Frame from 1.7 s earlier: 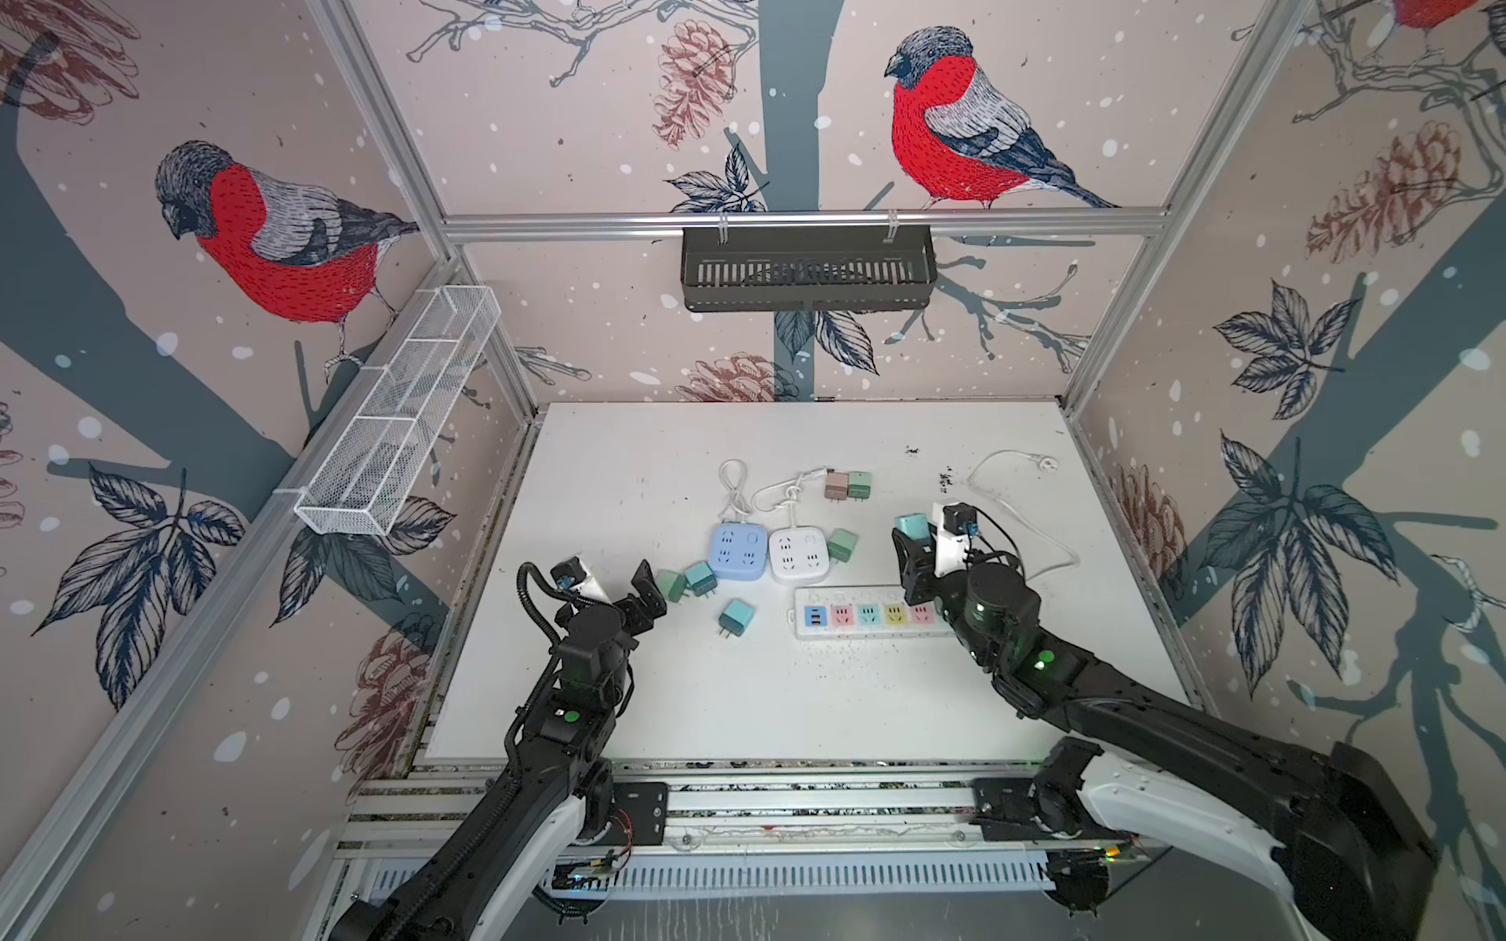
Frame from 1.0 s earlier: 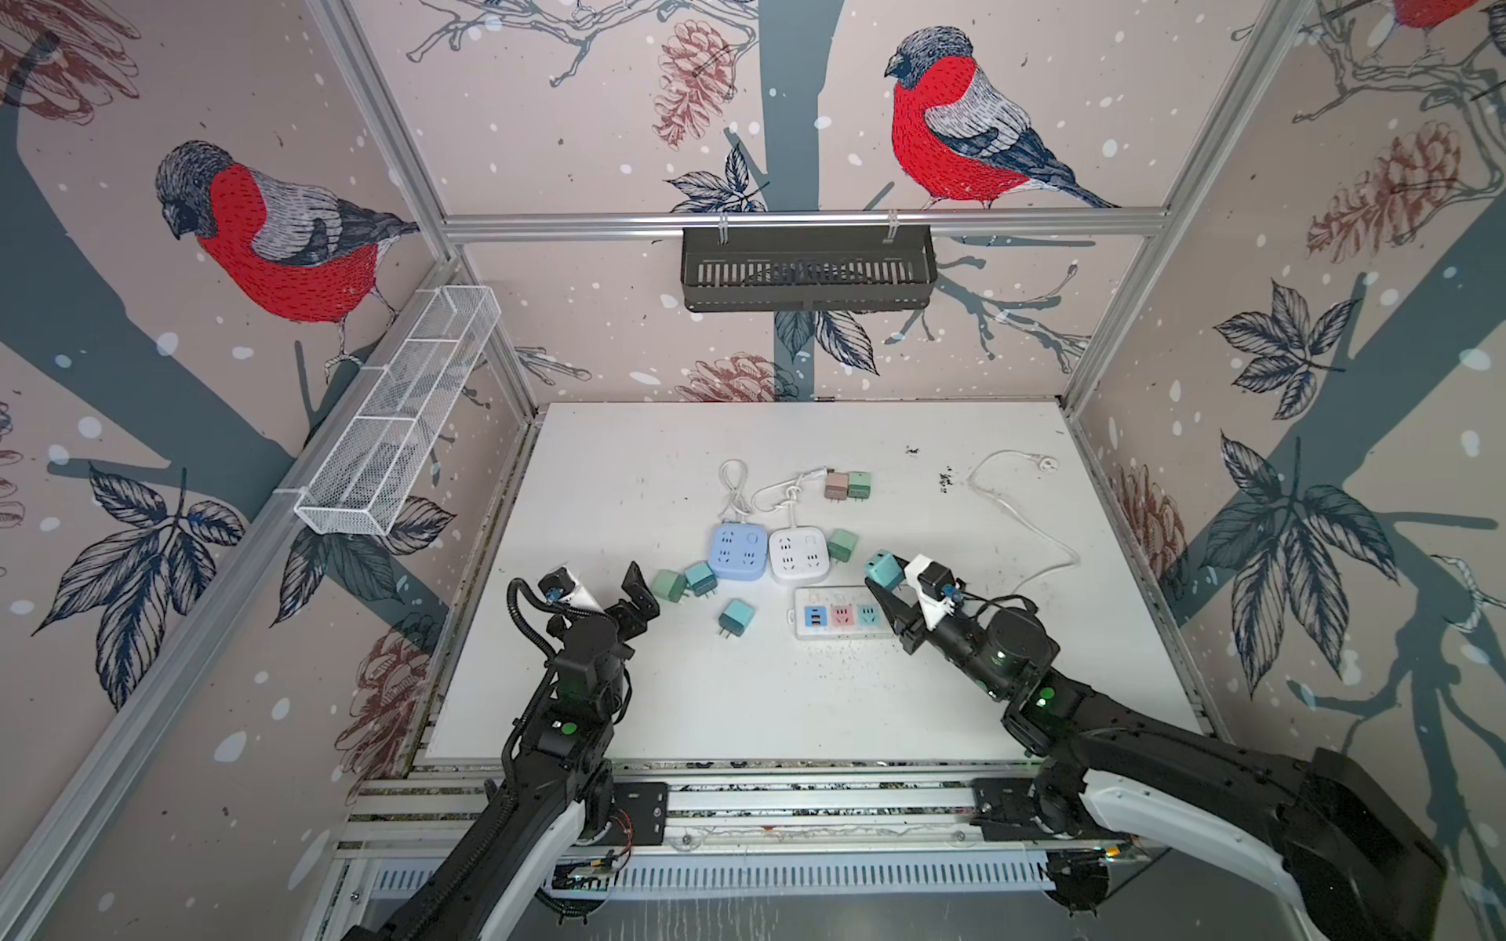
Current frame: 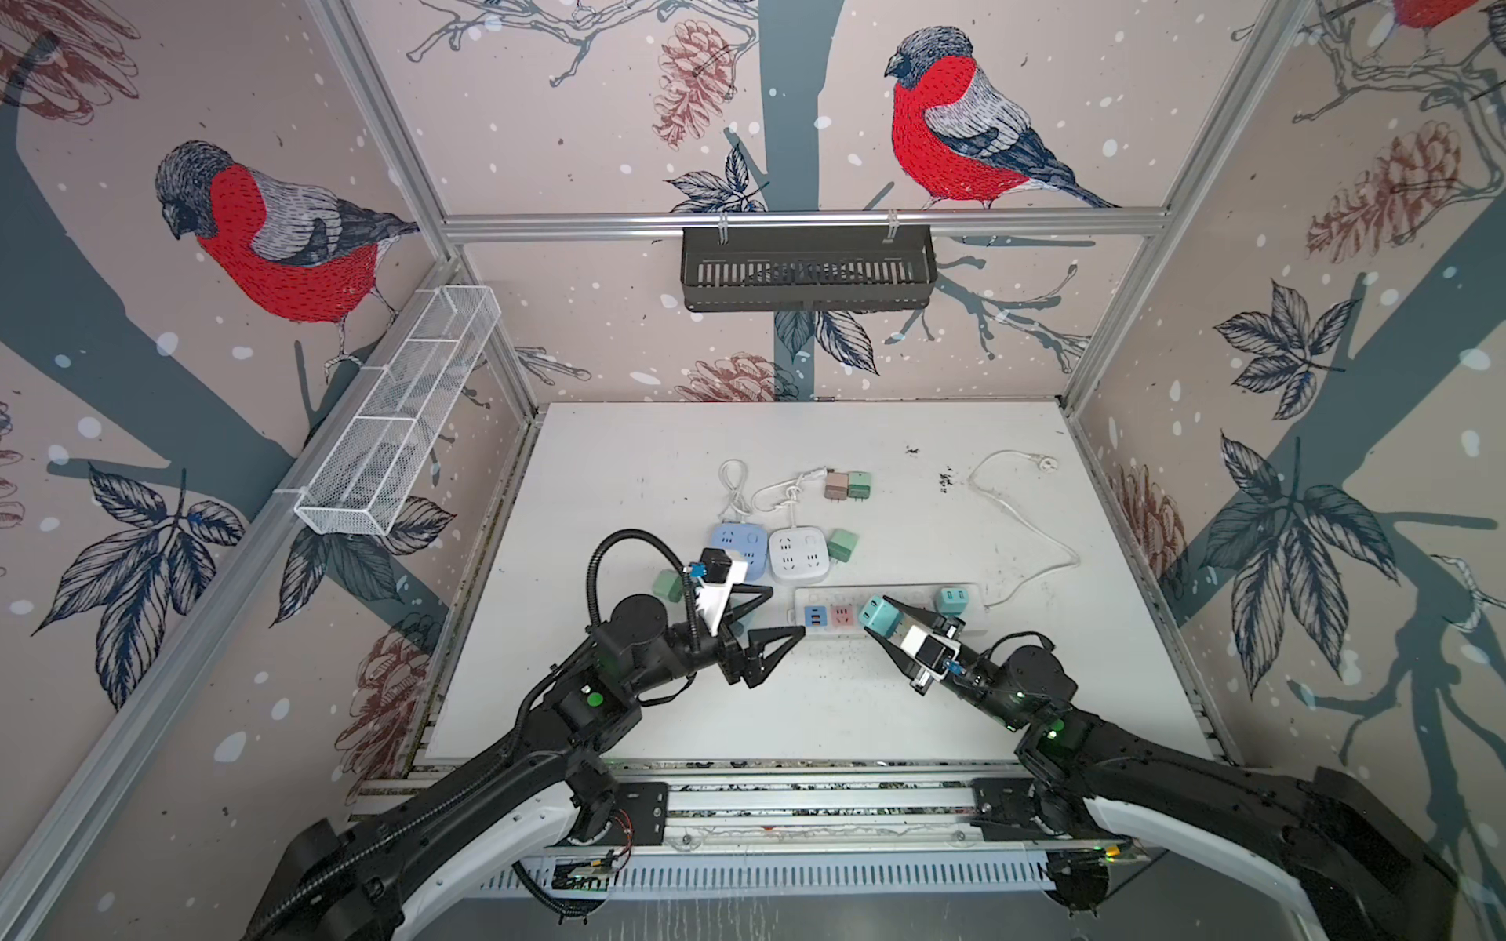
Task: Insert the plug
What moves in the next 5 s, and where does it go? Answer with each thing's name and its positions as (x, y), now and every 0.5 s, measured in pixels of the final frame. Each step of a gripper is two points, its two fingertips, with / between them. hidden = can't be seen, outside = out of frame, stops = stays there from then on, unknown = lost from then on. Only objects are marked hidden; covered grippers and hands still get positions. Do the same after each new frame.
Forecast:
teal plug: (880, 616) (866, 636) (860, 644) (862, 639) (849, 626) (799, 606) (789, 603) (820, 598) (870, 589) (889, 586) hidden
robot's left gripper: (773, 591)/(803, 629) (834, 614)/(861, 658) (850, 628)/(870, 663) (863, 636)/(871, 650) (854, 629)/(864, 645) (797, 599)/(810, 614) (779, 596)/(793, 611) (821, 594)/(833, 611) (865, 584)/(875, 602) (888, 575)/(897, 593) (910, 575)/(916, 591)
robot's right gripper: (867, 627)/(882, 600) (850, 658)/(862, 628) (845, 662)/(857, 632) (848, 654)/(861, 625) (846, 655)/(886, 593) (916, 571)/(985, 541) (1009, 533)/(1070, 540) (1036, 540)/(1082, 571) (1015, 535)/(1059, 566) (1003, 529)/(1047, 558) (1005, 528)/(1049, 559)

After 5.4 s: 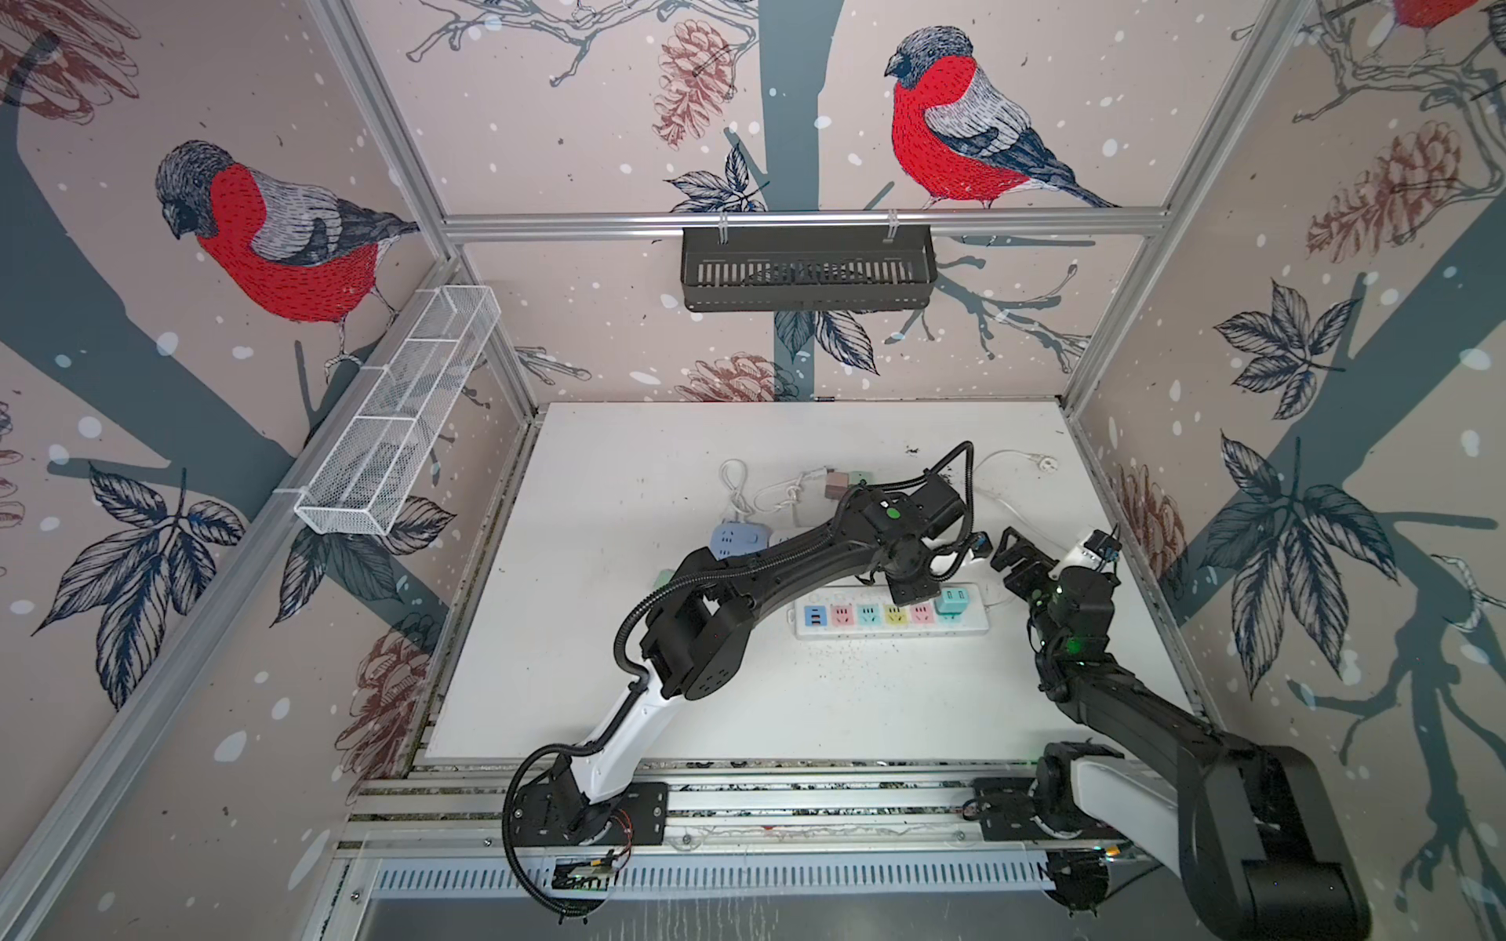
robot's left gripper: (919, 578)/(924, 595) (920, 595)/(925, 611) (924, 597)/(928, 613) (924, 598)/(928, 614) (925, 599)/(929, 615) (926, 595)/(931, 616) (929, 547)/(944, 609) (803, 528)/(849, 586) (666, 534)/(734, 525) (639, 549)/(708, 534) (573, 585)/(634, 559)
robot's right gripper: (1009, 531)/(1053, 562) (1009, 531)/(1053, 563) (1009, 530)/(1052, 562) (1008, 531)/(1052, 563) (1007, 531)/(1051, 563) (1007, 532)/(1051, 564) (1007, 531)/(1051, 563) (1006, 533)/(1050, 564) (1017, 505)/(1056, 543) (980, 499)/(1019, 525) (864, 501)/(906, 512)

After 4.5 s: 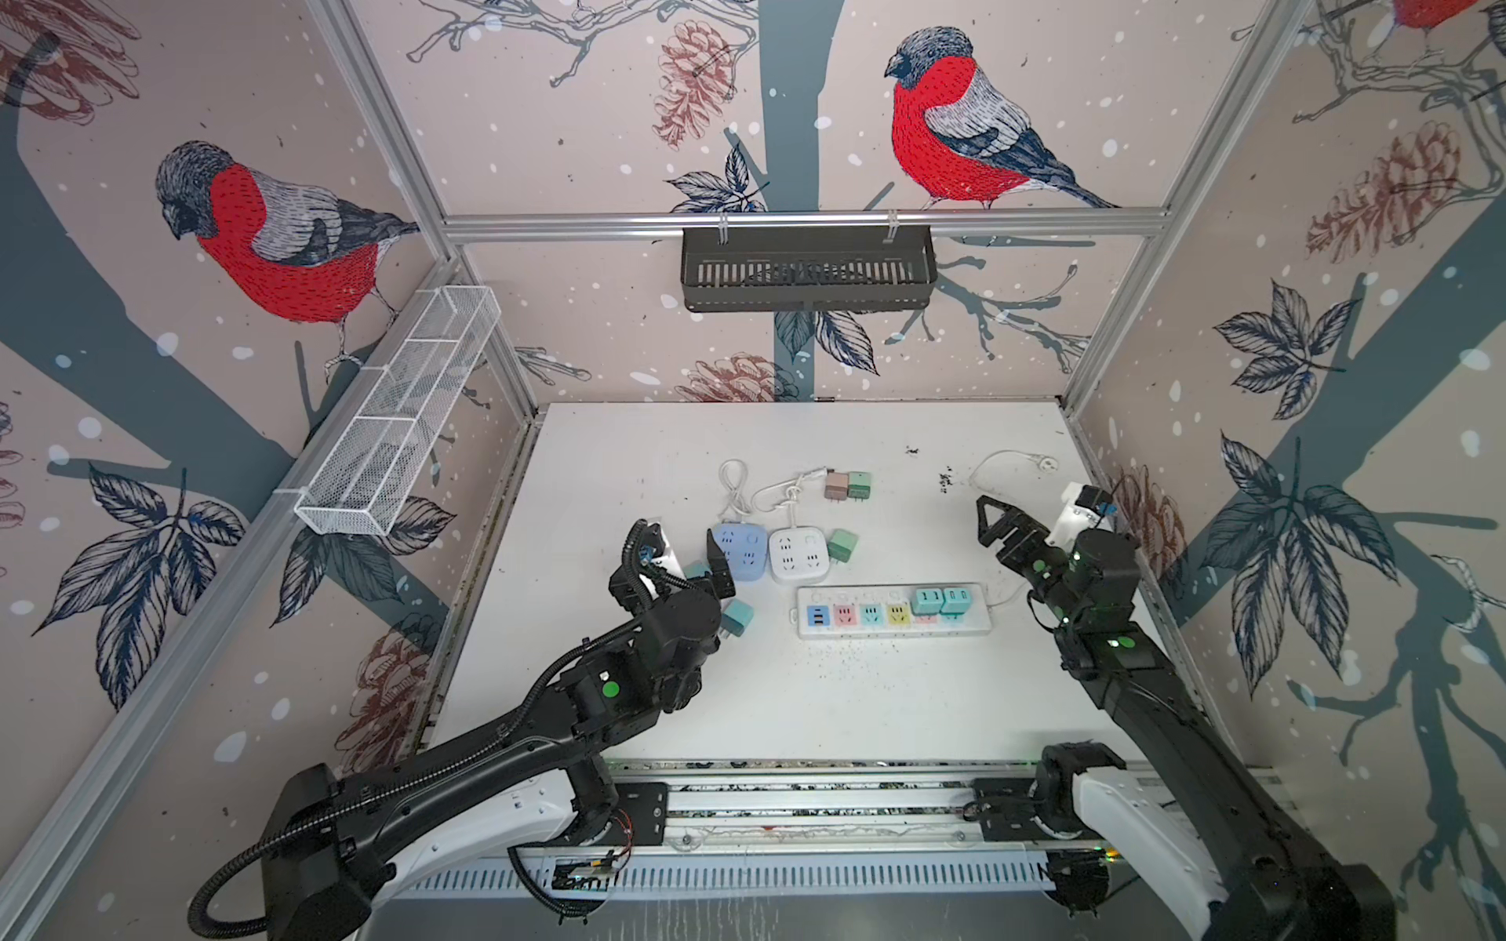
green plug: (840, 543) (840, 543) (840, 543) (840, 548) hidden hidden hidden (920, 529) (929, 541) (914, 569) (887, 597)
robot's left gripper: (639, 549)/(708, 534) (573, 585)/(634, 559) stops
robot's right gripper: (980, 499)/(1019, 525) (864, 501)/(906, 512) (819, 525)/(857, 529) (830, 537)/(870, 539) (834, 548)/(871, 550) (834, 550)/(860, 552) (840, 547)/(864, 549) (882, 530)/(907, 532) (924, 537)/(948, 536) (895, 569)/(915, 556) (871, 611)/(888, 586)

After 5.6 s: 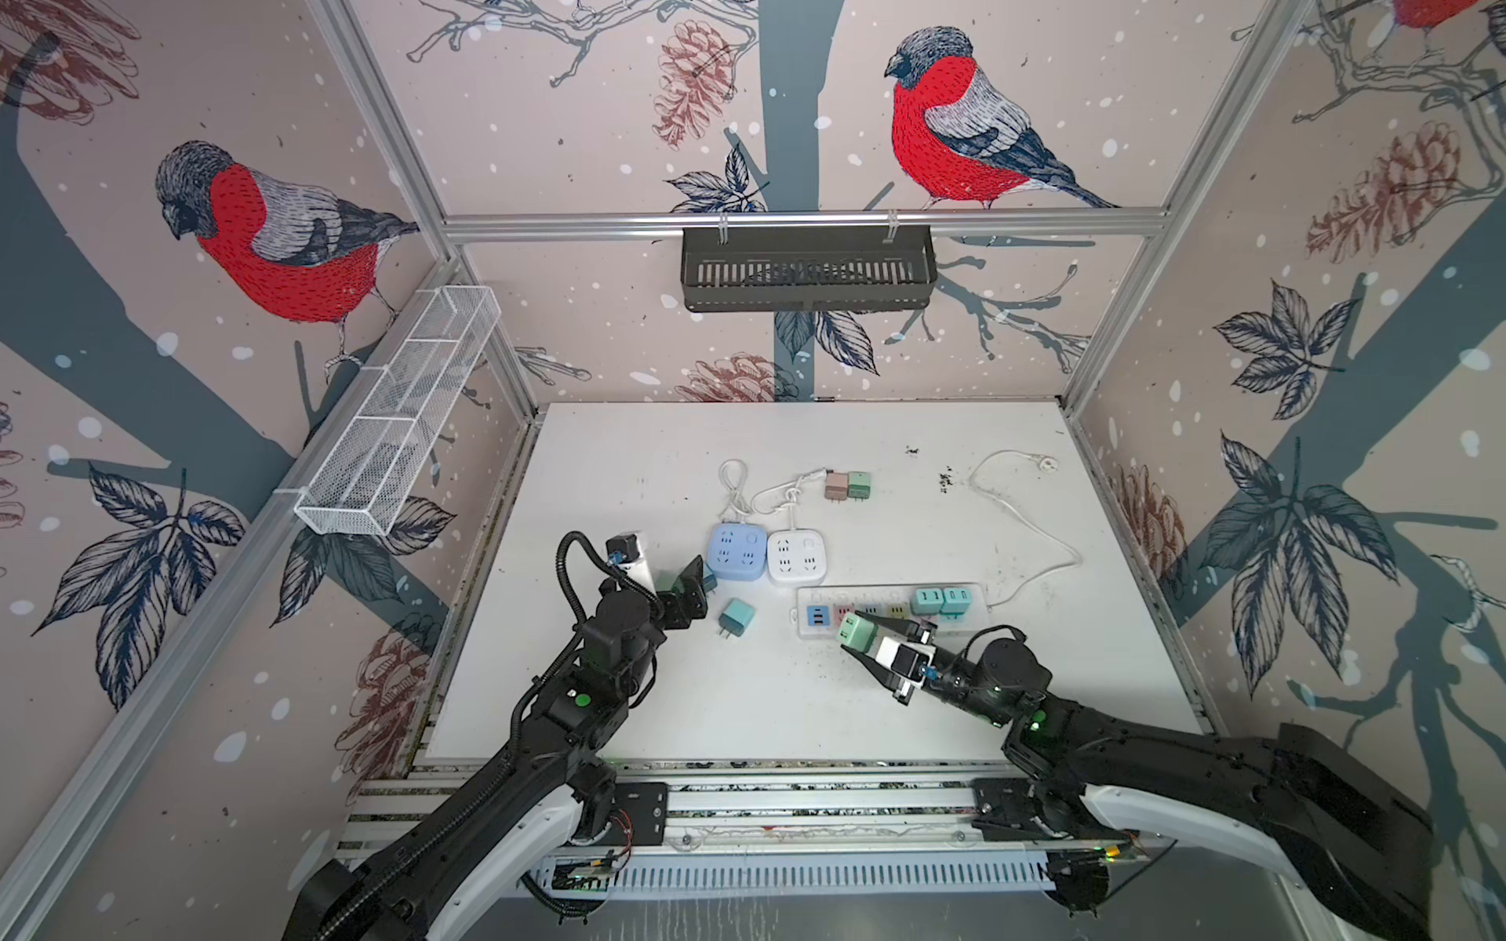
green plug: (856, 630) (852, 630) (852, 635) (845, 642) (840, 639) (838, 635) (838, 628) (819, 619) (781, 593) hidden hidden
robot's left gripper: (643, 563)/(699, 559) (758, 589)/(798, 617) (804, 607)/(838, 646) (818, 612)/(848, 652) (826, 620)/(851, 655) (836, 627)/(852, 651) (838, 624)/(852, 641) (819, 613)/(831, 628) (776, 588)/(791, 600) (785, 595)/(799, 609) (836, 591)/(846, 609)
robot's right gripper: (843, 645)/(855, 615) (838, 644)/(850, 614) (840, 648)/(851, 618) (834, 655)/(844, 625) (828, 655)/(839, 625) (825, 654)/(836, 625) (825, 647)/(837, 618) (833, 662)/(868, 601) (942, 549)/(1013, 529) (1022, 529)/(1079, 549) (1004, 538)/(1057, 559)

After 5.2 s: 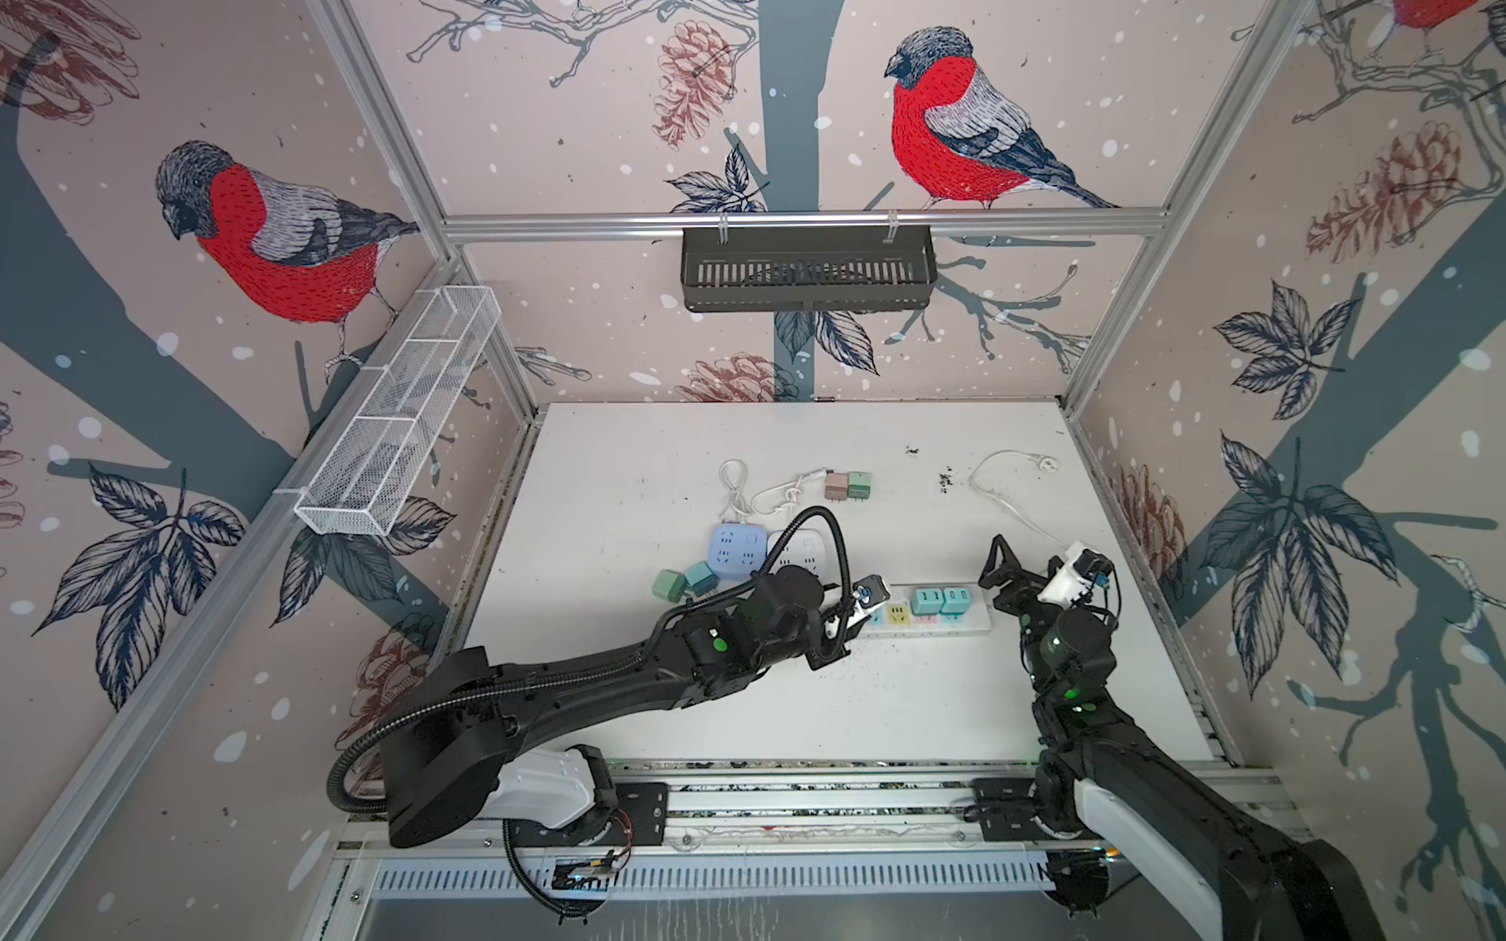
robot's left gripper: (858, 597)/(867, 615) (886, 596)/(890, 615) (899, 595)/(901, 613) (905, 588)/(907, 605) (908, 599)/(909, 615) (905, 600)/(907, 616) (903, 602)/(906, 619) (904, 605)/(907, 621) (909, 610)/(912, 626) (892, 581)/(902, 640) (862, 495)/(903, 550)

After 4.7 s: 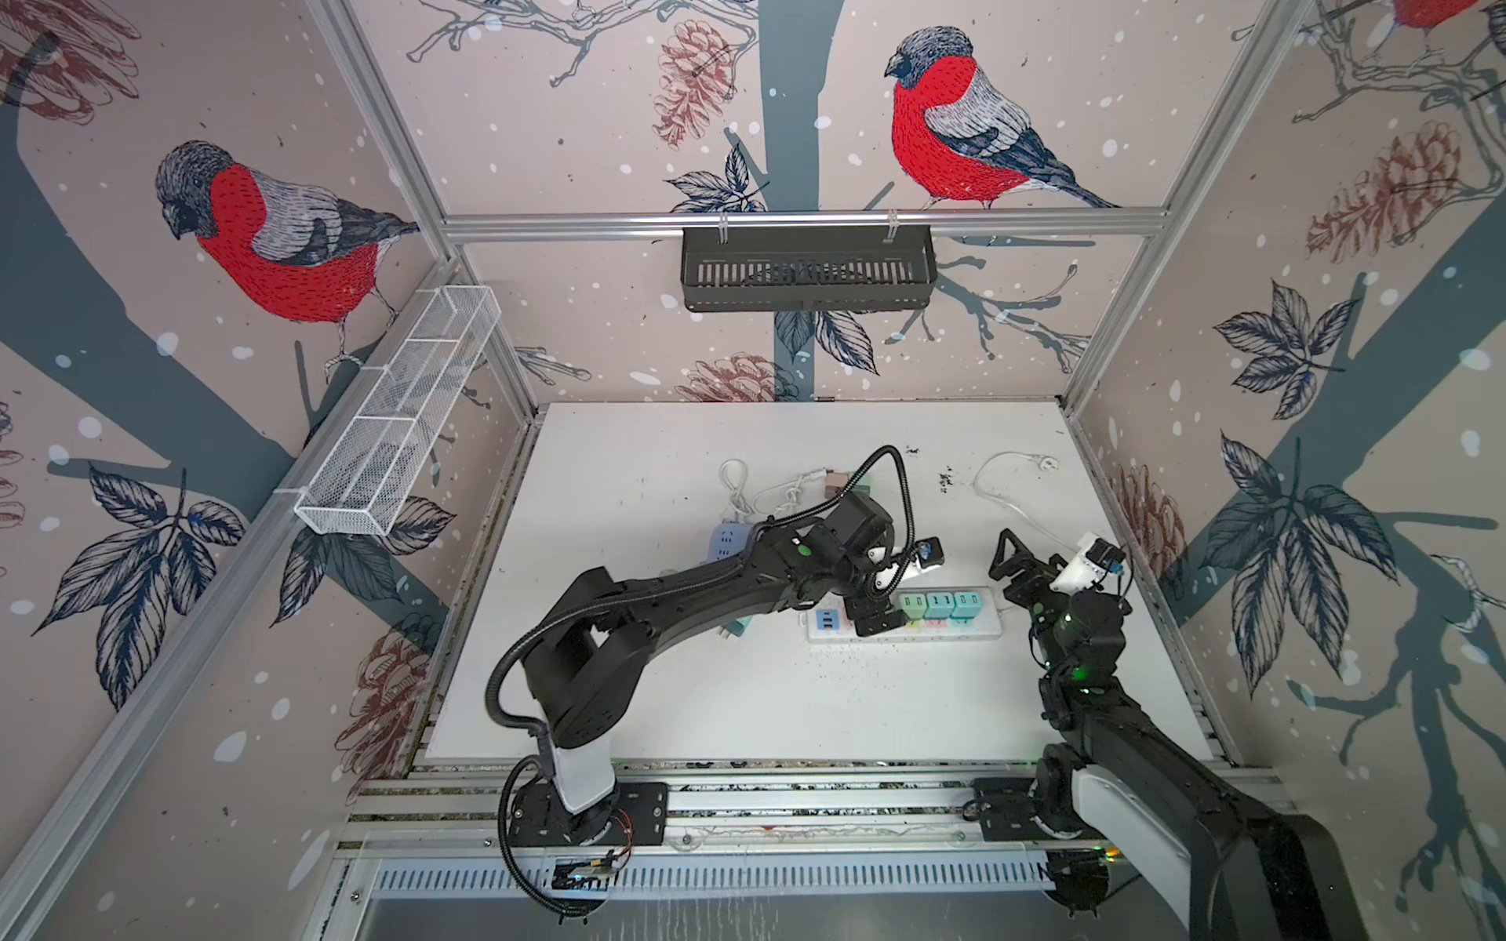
robot's left gripper: (891, 558)/(906, 619) (823, 466)/(879, 504) (756, 464)/(817, 466) (737, 468)/(791, 464) (633, 546)/(684, 533) (592, 570)/(647, 553) stops
robot's right gripper: (1006, 532)/(1052, 556) (1006, 534)/(1053, 559) (989, 524)/(1036, 546) (959, 512)/(1007, 529) (888, 516)/(938, 519) (835, 532)/(879, 528) (851, 482)/(887, 485) (850, 469)/(879, 470) (848, 473)/(876, 474) (845, 490)/(872, 489) (850, 486)/(872, 486)

